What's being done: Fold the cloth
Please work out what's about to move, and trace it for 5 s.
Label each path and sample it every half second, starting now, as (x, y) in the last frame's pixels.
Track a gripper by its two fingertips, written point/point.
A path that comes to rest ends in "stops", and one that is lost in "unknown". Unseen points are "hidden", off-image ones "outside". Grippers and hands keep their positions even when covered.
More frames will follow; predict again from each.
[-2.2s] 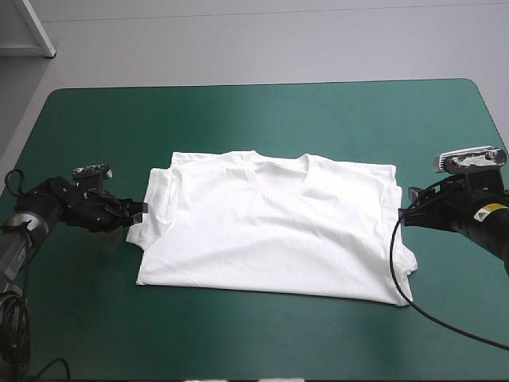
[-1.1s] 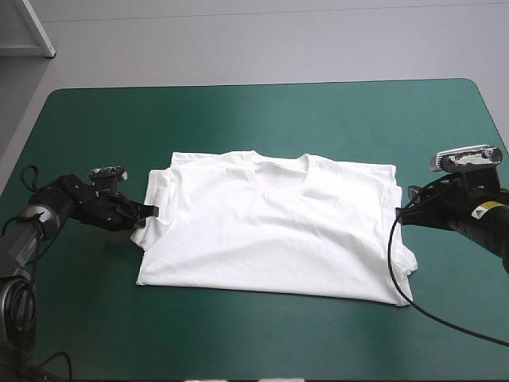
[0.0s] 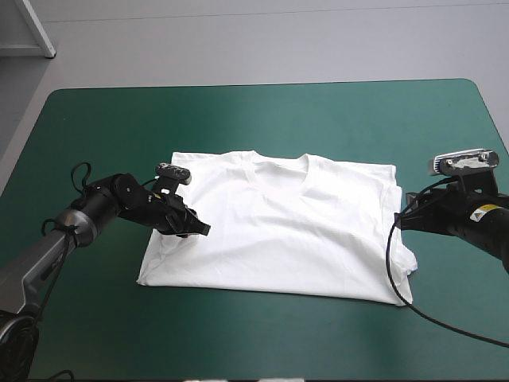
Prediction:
white t-shirt: (278, 226) (278, 226) (278, 226) (278, 226) (278, 226) (278, 226) (278, 226) (278, 226) (279, 227) (276, 243) (275, 246)
left gripper: (206, 234)/(209, 228) (213, 242)/(205, 221) (170, 263)/(162, 239) (168, 280)/(156, 262) (174, 282)/(163, 268) (178, 282)/(174, 276) (177, 283)/(178, 278) (177, 283)/(178, 278) (176, 285)/(176, 280) (161, 299)/(163, 292) (152, 285)/(154, 279)
right gripper: (396, 221)/(406, 198) (397, 229)/(408, 207) (397, 270)/(408, 251) (395, 289)/(407, 267) (395, 290)/(407, 269) (392, 302)/(405, 283) (380, 303)/(398, 290) (378, 293)/(396, 296) (380, 296)/(386, 295) (388, 316)/(391, 312) (395, 318)/(397, 313)

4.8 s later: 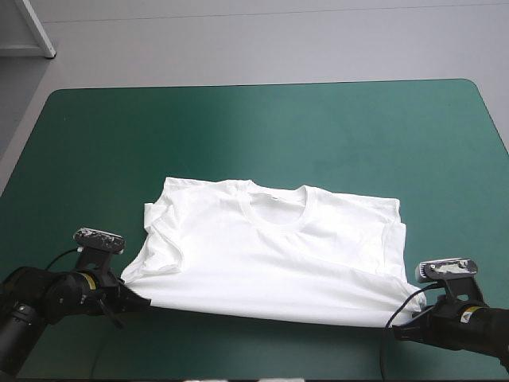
white t-shirt: (273, 255) (278, 230) (278, 226) (277, 222) (276, 219) stops
left gripper: (149, 307)/(150, 301) (158, 248)/(160, 242) (173, 223)/(175, 217) (189, 199)/(190, 193) (193, 190)/(194, 185) (188, 163)/(183, 151) (226, 176)/(225, 167) (264, 207)/(267, 202) (276, 222)/(279, 216) stops
right gripper: (394, 333)/(395, 329) (398, 291)/(399, 285) (387, 255)/(388, 250) (376, 220)/(377, 215) (370, 206)/(372, 201) (376, 178)/(388, 166) (395, 161)/(403, 152) (401, 186)/(403, 180) (389, 215)/(394, 213) (376, 219)/(384, 223) (365, 221)/(375, 228)

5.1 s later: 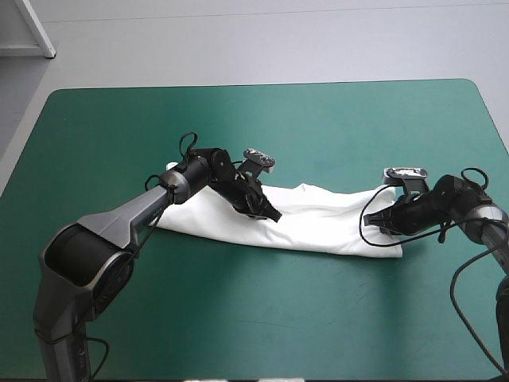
white t-shirt: (274, 216) (275, 216) (273, 206) (258, 197) (228, 200) (217, 201) (212, 204) (207, 205) (206, 206) (206, 206) (266, 205)
left gripper: (278, 220)/(281, 215) (278, 220)/(281, 215) (268, 207)/(271, 202) (215, 157)/(219, 150) (143, 135)/(148, 125) (134, 138)/(138, 127) (137, 140)/(141, 129) (137, 142)/(141, 131) stops
right gripper: (363, 220)/(372, 224) (365, 222)/(367, 218) (360, 197)/(360, 192) (327, 172)/(326, 165) (242, 174)/(239, 167) (187, 179)/(184, 173) (184, 186)/(185, 182) (240, 178)/(252, 181) (258, 189)/(271, 192) (256, 198)/(262, 203) (307, 195)/(311, 198)

